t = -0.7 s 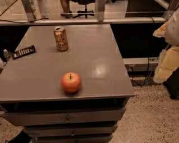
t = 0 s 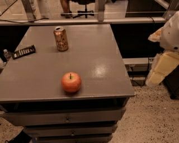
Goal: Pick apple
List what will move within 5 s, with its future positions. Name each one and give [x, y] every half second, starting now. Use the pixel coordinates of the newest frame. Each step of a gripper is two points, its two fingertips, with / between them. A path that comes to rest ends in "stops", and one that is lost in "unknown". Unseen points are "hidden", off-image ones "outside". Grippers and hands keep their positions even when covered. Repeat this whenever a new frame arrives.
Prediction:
red apple: [71, 82] [71, 82] [71, 82] [71, 82] [71, 82] [71, 82] [71, 82] [71, 82] [71, 82] [70, 82] [69, 78]
robot gripper: [148, 84]/[149, 39] [127, 91]/[132, 49] [105, 98]/[115, 57] [103, 97]/[113, 57] [99, 97]/[111, 58] [87, 97]/[101, 62] [75, 97]/[91, 63] [65, 96]/[82, 64] [58, 95]/[73, 68] [57, 90]/[68, 69] [56, 85]/[65, 67]

